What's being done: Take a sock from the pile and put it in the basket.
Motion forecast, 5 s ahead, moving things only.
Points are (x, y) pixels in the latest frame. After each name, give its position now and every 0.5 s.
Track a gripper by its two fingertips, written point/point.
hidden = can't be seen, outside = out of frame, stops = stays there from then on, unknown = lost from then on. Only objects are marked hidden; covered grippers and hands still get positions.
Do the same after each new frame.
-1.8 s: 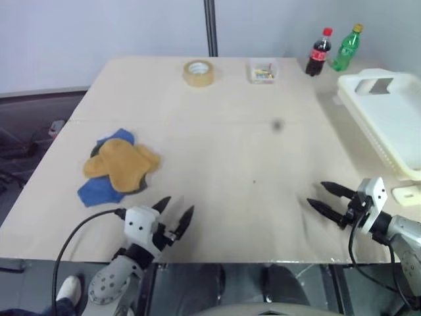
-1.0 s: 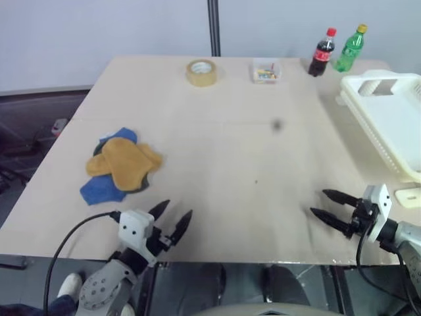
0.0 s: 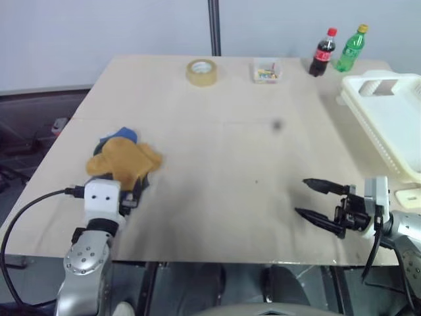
mustard yellow sock: (126, 164) (127, 162) (135, 161) (207, 161) (255, 162) (260, 162) (258, 161) (259, 163) (255, 170) (251, 181) (252, 188)
mustard yellow sock: (124, 160) (124, 160) (124, 160) (124, 160) (124, 160) (122, 161) (117, 162) (114, 163) (114, 163) (119, 161) (121, 160)
left gripper: (110, 173)/(139, 177) (118, 177)/(133, 180) (136, 179)/(141, 180) (213, 178)/(219, 180) (251, 183)/(263, 193) (220, 165)/(233, 179) (232, 139)/(244, 151) (240, 139)/(249, 149) (232, 156)/(237, 162) (222, 178)/(226, 180) (225, 185)/(238, 191)
right gripper: (303, 180)/(294, 209) (302, 181)/(293, 209) (301, 182)/(293, 210) (298, 178)/(290, 205) (301, 170)/(290, 194) (270, 149)/(259, 172) (269, 154)/(256, 174) (274, 173)/(263, 184) (279, 178)/(273, 184) (285, 180)/(283, 183) (288, 173)/(277, 189)

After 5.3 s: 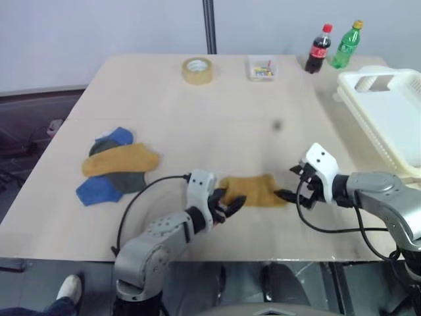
mustard yellow sock: (122, 160) (124, 158) (124, 158) (136, 157) (169, 153) (217, 150) (243, 153) (245, 154) (247, 155) stops
left gripper: (226, 189)/(246, 197) (183, 180)/(203, 189) (147, 161)/(172, 167) (158, 154)/(176, 158) (195, 148)/(202, 151) (234, 146)/(239, 150) (239, 138)/(251, 145) (206, 140)/(215, 147) (215, 145)/(222, 150) (222, 151)/(225, 155) (224, 154)/(226, 157)
right gripper: (289, 169)/(274, 192) (298, 160)/(285, 187) (299, 155)/(290, 186) (296, 154)/(286, 185) (293, 154)/(284, 187) (293, 151)/(282, 180) (298, 145)/(280, 167) (278, 155)/(266, 162) (273, 158)/(267, 162) stops

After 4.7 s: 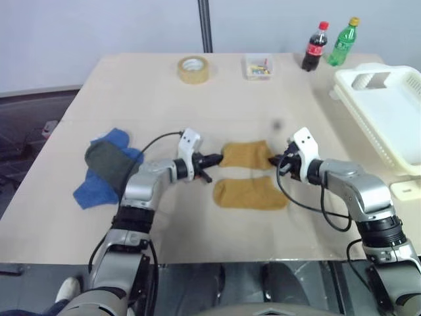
mustard yellow sock: (248, 155) (249, 156) (247, 157) (247, 158) (248, 159) (252, 176) (257, 188) (257, 191) stops
left gripper: (222, 155)/(224, 157) (226, 153)/(228, 156) (219, 155)/(230, 164) (220, 159)/(226, 164) (221, 162)/(224, 164) (223, 181)/(226, 183) (226, 191)/(230, 193) (228, 196)/(232, 198) (228, 197)/(232, 199) (218, 192)/(240, 208) (226, 186)/(240, 197)
right gripper: (270, 157)/(268, 160) (270, 159)/(268, 161) (270, 160)/(268, 163) (270, 160)/(267, 162) (273, 159)/(270, 161) (281, 174)/(277, 177) (287, 188)/(284, 190) (287, 189)/(284, 192) (284, 161)/(275, 179) (263, 180)/(256, 198) (263, 180)/(256, 198)

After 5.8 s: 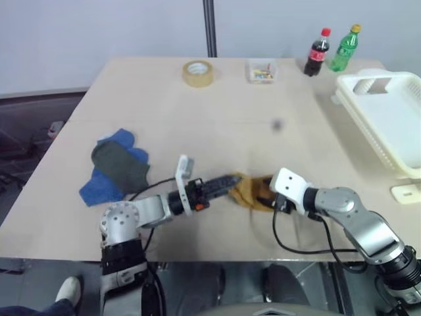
mustard yellow sock: (261, 194) (267, 194) (275, 193) (282, 193) (283, 193) (282, 193) (283, 191) (308, 178) (349, 157) (390, 136) (405, 126)
mustard yellow sock: (261, 192) (267, 192) (275, 192) (283, 192) (283, 192) (283, 192) (283, 189) (308, 177) (349, 156) (390, 134) (405, 124)
left gripper: (239, 176)/(241, 180) (254, 180)/(253, 183) (266, 180)/(265, 182) (276, 178)/(275, 181) (284, 183)/(283, 185) (289, 187)/(287, 190) (279, 189)/(284, 198) (259, 166)/(273, 198) (264, 160)/(279, 191) (268, 153)/(286, 184) (264, 150)/(284, 179)
right gripper: (263, 180)/(256, 199) (264, 180)/(258, 200) (280, 177)/(272, 201) (300, 175)/(287, 199) (301, 180)/(284, 197) (299, 186)/(283, 197) (291, 193)/(288, 196) (315, 177)/(313, 180) (356, 146)/(355, 153) (396, 115)/(398, 126) (407, 90)/(420, 119)

